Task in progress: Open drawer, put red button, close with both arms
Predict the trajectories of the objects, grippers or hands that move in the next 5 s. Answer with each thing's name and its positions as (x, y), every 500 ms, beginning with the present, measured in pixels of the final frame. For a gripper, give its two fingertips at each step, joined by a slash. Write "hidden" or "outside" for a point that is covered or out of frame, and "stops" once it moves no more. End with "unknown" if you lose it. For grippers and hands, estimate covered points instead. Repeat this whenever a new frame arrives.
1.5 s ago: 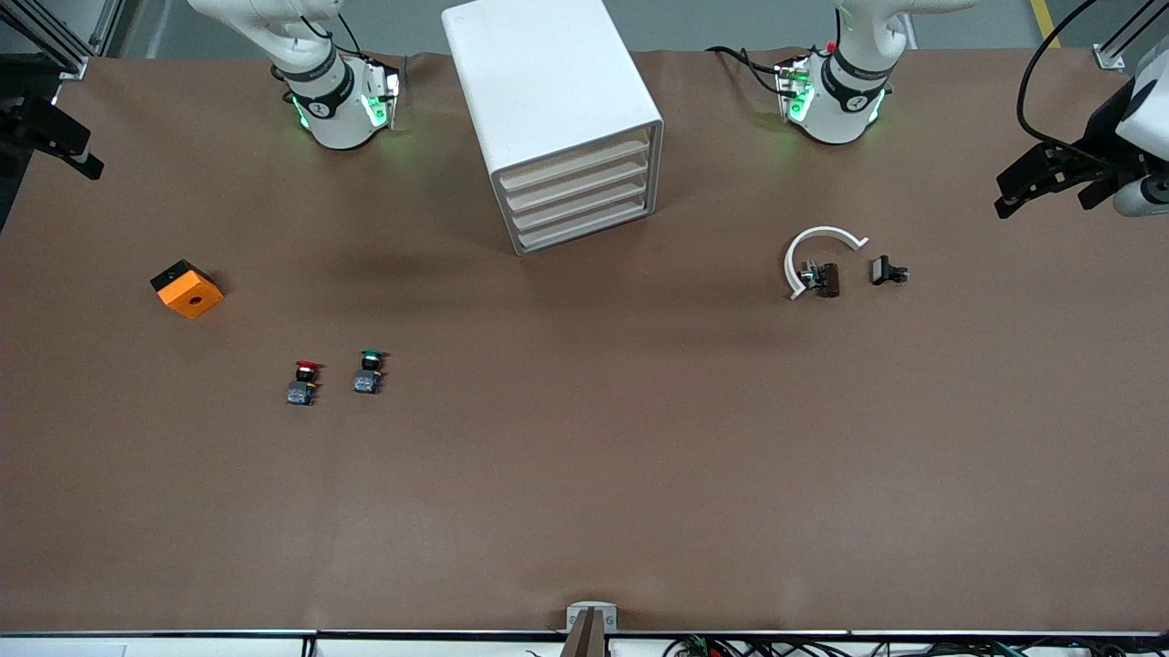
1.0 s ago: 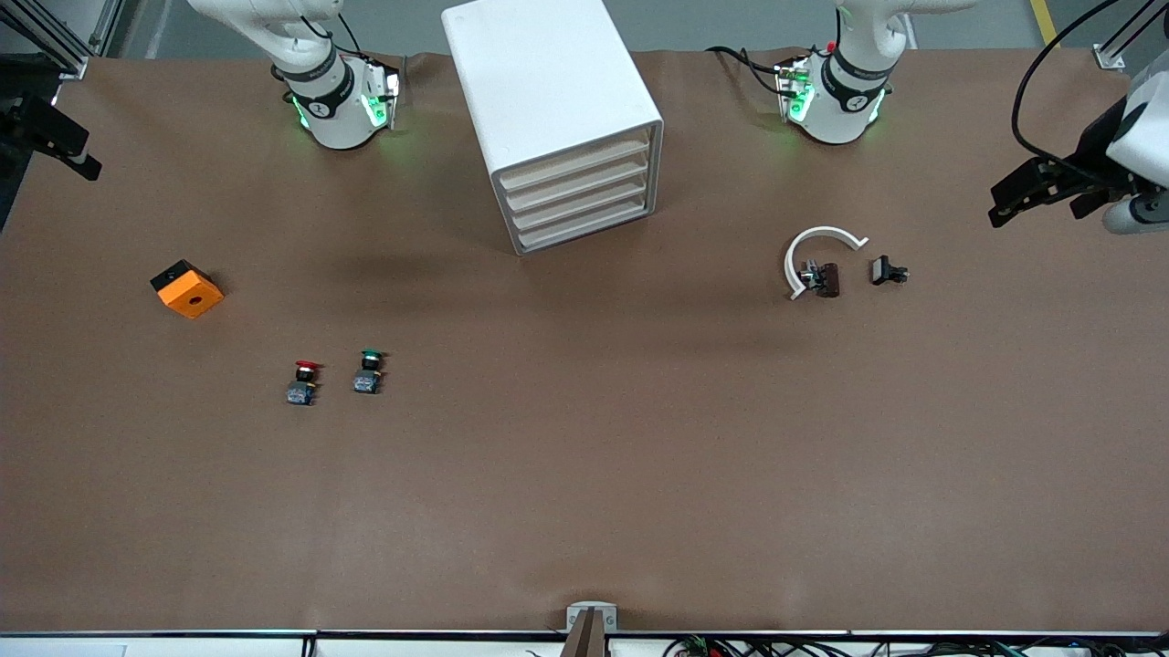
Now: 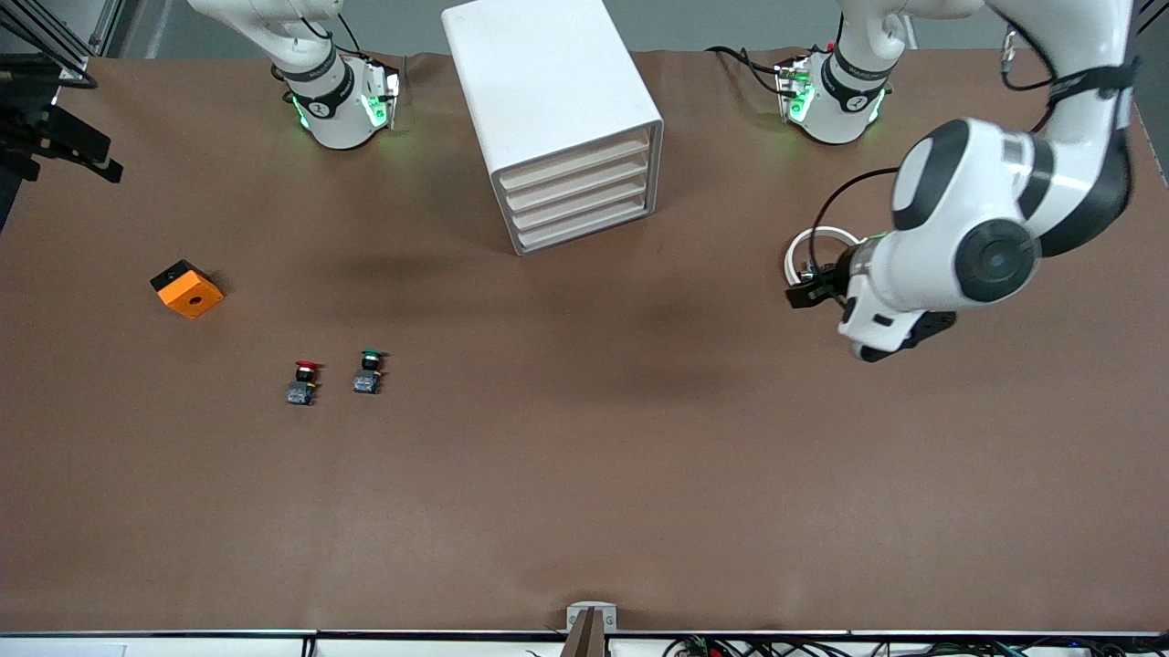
white cabinet drawer: (557, 111) (557, 111) (557, 111) (557, 111) (557, 111) (557, 111) (557, 111) (557, 111) (557, 111) (566, 136) (575, 162)
robot's left gripper: (798, 290)/(852, 265) (734, 298)/(769, 255) (668, 304)/(683, 254) (626, 298)/(622, 250) (600, 274)/(596, 228) (592, 228)/(588, 185) (585, 205)/(583, 179) (582, 185)/(581, 168) (583, 177)/(582, 172) (595, 199)/(595, 195) (603, 219)/(603, 214)
robot's right gripper: (42, 175)/(119, 176) (107, 242)/(173, 243) (134, 283)/(192, 288) (198, 321)/(247, 330) (234, 355)/(284, 360) (248, 380)/(296, 382) (264, 385)/(310, 386) (279, 383)/(324, 385) (285, 384)/(319, 386) (287, 392)/(308, 394) (281, 375)/(301, 383)

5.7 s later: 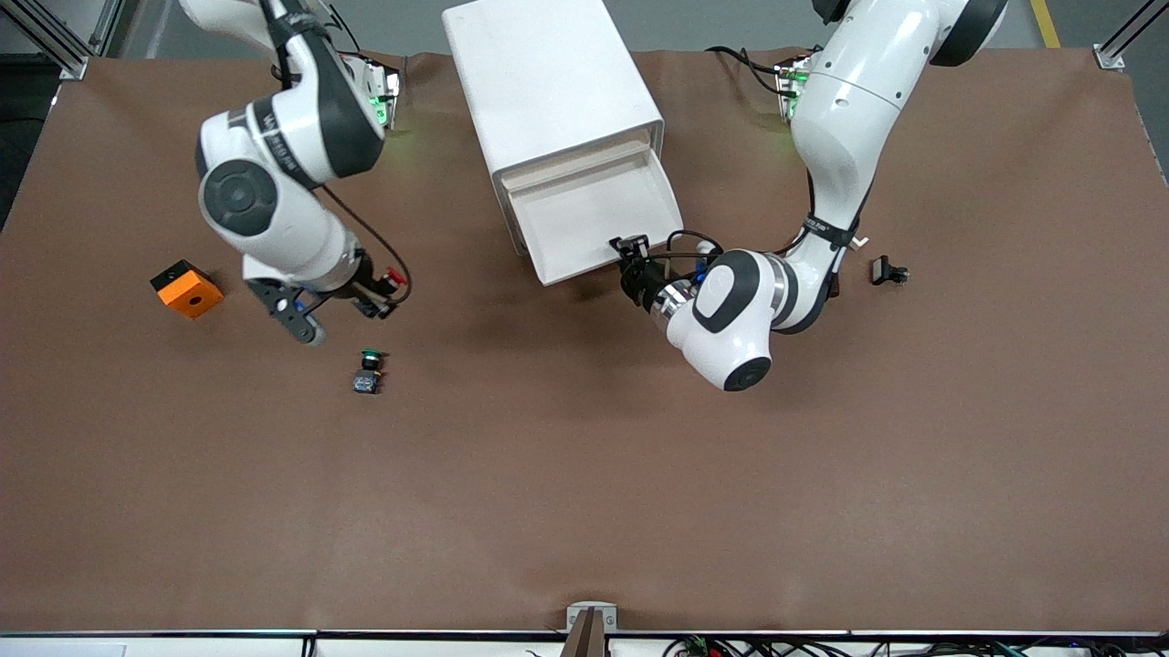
red push button: (382, 294) (467, 245) (526, 207) (563, 206) (595, 212) (628, 218) stops
robot's left gripper: (613, 249)/(612, 241) (622, 288)/(619, 247) (661, 324)/(661, 267) (772, 335)/(803, 278) (861, 335)/(909, 288) (990, 261)/(1051, 237) (986, 217)/(1055, 203) (978, 220)/(1047, 205) (861, 300)/(922, 290) (717, 327)/(769, 314) (648, 312)/(696, 296)
robot's right gripper: (371, 288)/(388, 306) (458, 240)/(472, 260) (522, 195)/(533, 216) (563, 204)/(572, 227) (611, 212)/(617, 233) (629, 209)/(635, 230) (631, 209)/(637, 229) (625, 199)/(639, 239) (582, 203)/(614, 246) (488, 246)/(537, 280) (331, 281)/(395, 296)

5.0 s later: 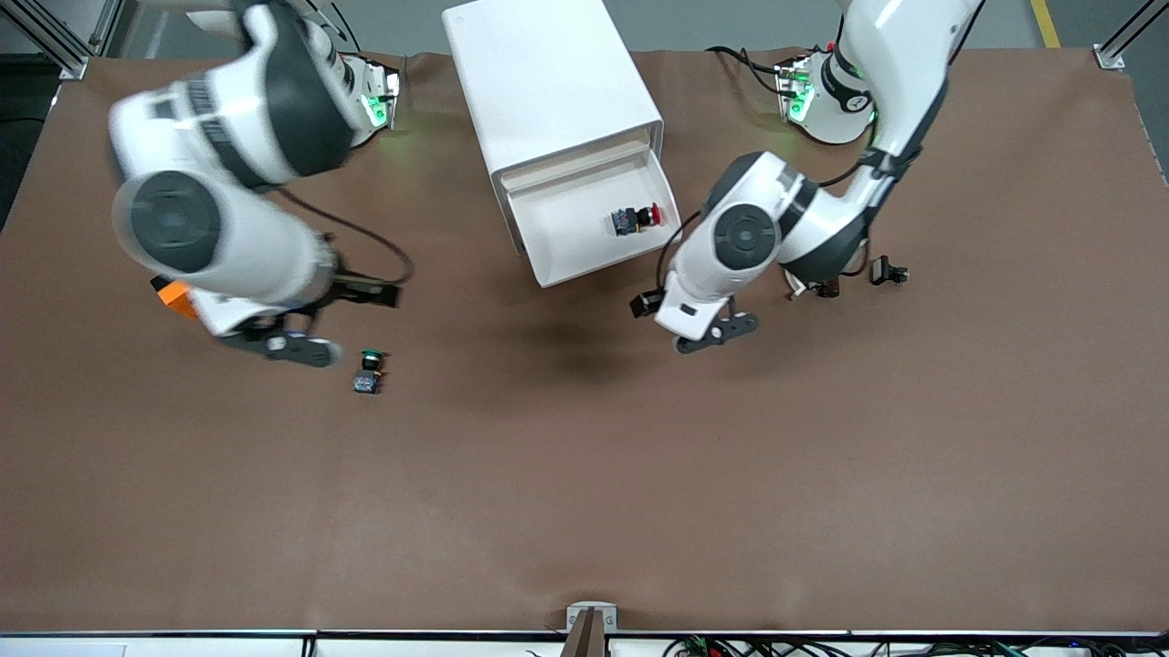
white cabinet drawer: (586, 193) (583, 185) (571, 151) (560, 119) stops
robot's left gripper: (643, 310)/(691, 293) (602, 278)/(647, 259) (582, 249)/(628, 234) (561, 213)/(606, 199) (556, 210)/(600, 193) (595, 291)/(637, 263) (726, 373)/(761, 331) (852, 395)/(892, 354) (935, 360)/(992, 334) (989, 259)/(1062, 246) (964, 201)/(1038, 192)
robot's right gripper: (316, 283)/(381, 296) (154, 290)/(222, 289) (89, 277)/(158, 276) (86, 276)/(157, 275) (17, 244)/(98, 247) (8, 217)/(94, 219) (27, 198)/(109, 199) (26, 190)/(106, 190) (17, 179)/(98, 182) (13, 174)/(94, 177) (19, 169)/(99, 172)

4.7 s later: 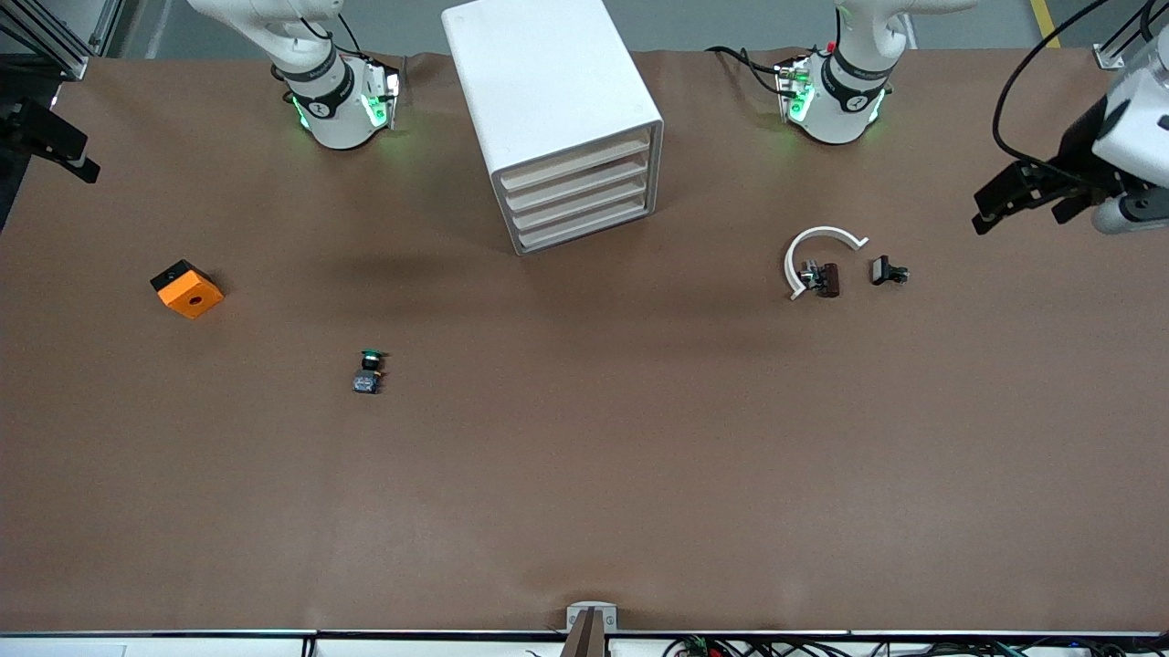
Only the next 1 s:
robot's left gripper: (980, 232)/(1054, 221) (966, 199)/(1040, 191) (981, 197)/(1056, 190)

